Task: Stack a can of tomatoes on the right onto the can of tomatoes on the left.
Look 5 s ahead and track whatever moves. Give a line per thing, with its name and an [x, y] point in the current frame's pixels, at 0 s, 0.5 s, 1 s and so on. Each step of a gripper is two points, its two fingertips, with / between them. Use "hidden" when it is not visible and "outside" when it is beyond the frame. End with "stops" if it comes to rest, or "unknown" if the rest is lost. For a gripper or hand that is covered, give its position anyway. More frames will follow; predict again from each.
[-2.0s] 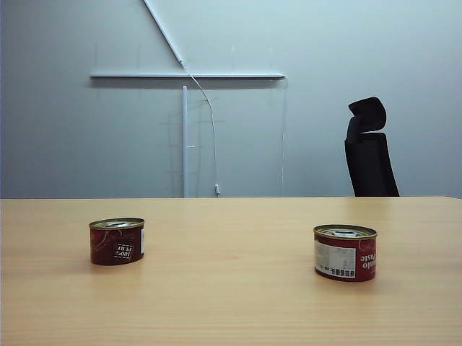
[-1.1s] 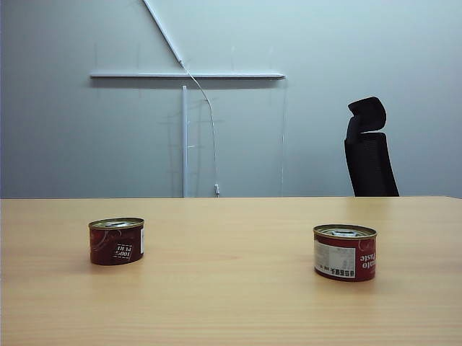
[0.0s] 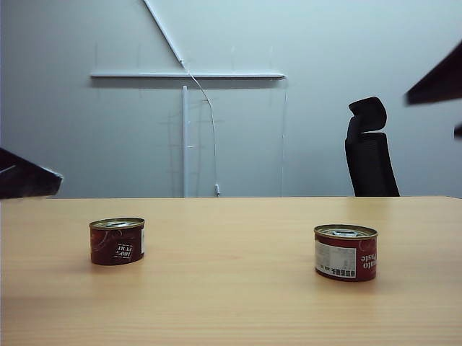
red tomato paste can with white barcode label: [345, 252] [345, 252] [348, 251] [307, 195] [189, 151] [118, 185] [117, 205] stops
robot's left gripper: [61, 185]/[61, 185] [61, 185]/[61, 185] [61, 186]/[61, 186] [60, 185]/[60, 185] [32, 186]/[32, 186] [17, 186]/[17, 186] [16, 186]/[16, 186] [16, 186]/[16, 186] [3, 186]/[3, 186] outside outside
robot's right gripper: [421, 92]/outside [326, 225]/[383, 221] [317, 256]/[374, 246] [316, 238]/[351, 234] [167, 146]/[198, 156] [84, 188]/[124, 187] [93, 206]/[133, 202] [87, 208]/[137, 202] [75, 117]/[138, 127] outside outside

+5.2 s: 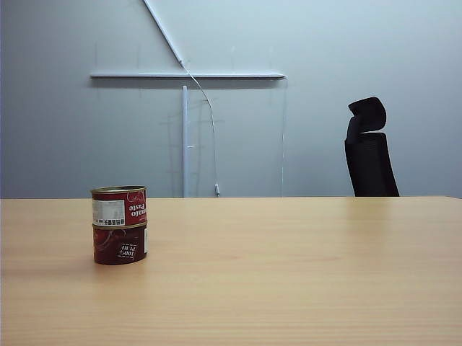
robot's right gripper: outside outside outside [430, 28]/[431, 28] outside outside outside outside outside outside outside

